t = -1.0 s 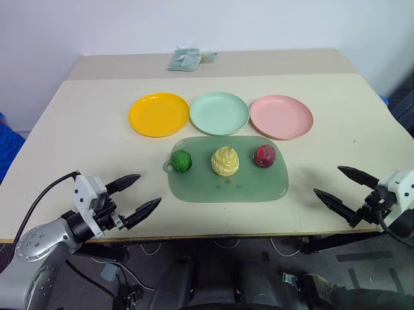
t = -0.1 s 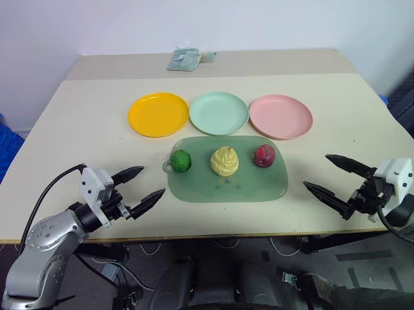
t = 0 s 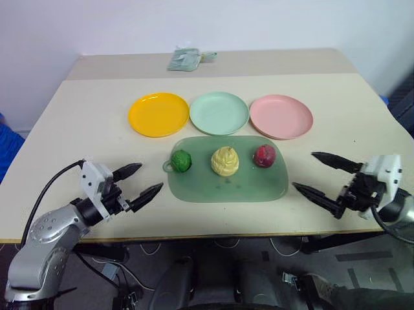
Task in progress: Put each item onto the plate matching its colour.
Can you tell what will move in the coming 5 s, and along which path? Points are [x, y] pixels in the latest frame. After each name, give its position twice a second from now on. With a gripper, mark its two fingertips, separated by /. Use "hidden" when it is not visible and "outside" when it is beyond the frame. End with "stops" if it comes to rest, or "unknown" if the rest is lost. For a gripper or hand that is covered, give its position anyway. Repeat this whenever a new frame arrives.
green round vegetable: [180, 161] [180, 161] [180, 161] [183, 145] [188, 114] [206, 115] [207, 118] stops
yellow pear: [225, 161] [225, 161] [225, 161] [226, 161] [229, 161] [230, 161] [227, 161] [226, 161] [224, 156] [221, 148] [166, 106]
left gripper: [142, 164]/[164, 183] [163, 149]/[188, 165] [171, 151]/[194, 162] [174, 139]/[194, 146] [181, 110]/[197, 115] [201, 107]/[218, 112] [212, 99]/[233, 108] [220, 119]/[237, 137] [223, 130]/[237, 149] [218, 132]/[233, 147] [155, 96]/[174, 97]
right gripper: [310, 153]/[292, 183] [278, 148]/[265, 179] [269, 140]/[255, 172] [270, 136]/[254, 167] [277, 117]/[256, 148] [280, 111]/[257, 140] [281, 111]/[257, 140] [288, 117]/[263, 144] [294, 122]/[268, 147] [301, 123]/[274, 148] [294, 118]/[268, 145]

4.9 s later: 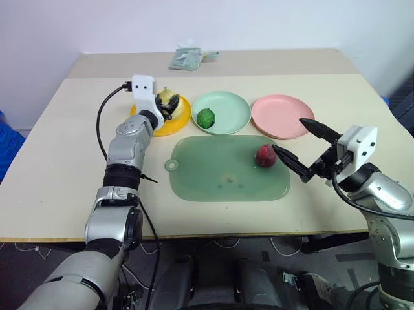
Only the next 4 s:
yellow pear: [169, 105] [153, 110] [152, 112] [152, 112] [149, 113] [147, 113] stops
red peach: [265, 156] [265, 156] [265, 156] [265, 156] [263, 155] [261, 154] [271, 142] [280, 129] [285, 121]
left gripper: [158, 95]/[178, 96] [142, 101]/[160, 101] [140, 101]/[162, 103] [156, 74]/[183, 75] [163, 120]/[179, 140] [169, 158]/[177, 192] [173, 155]/[183, 188] [176, 152]/[190, 185] [179, 149]/[194, 179]
right gripper: [299, 119]/[272, 145] [276, 115]/[252, 144] [259, 111]/[240, 142] [263, 112]/[243, 141] [264, 130]/[244, 152] [265, 144]/[245, 161] [273, 126]/[253, 140] [280, 109]/[260, 120] [286, 96]/[264, 104]

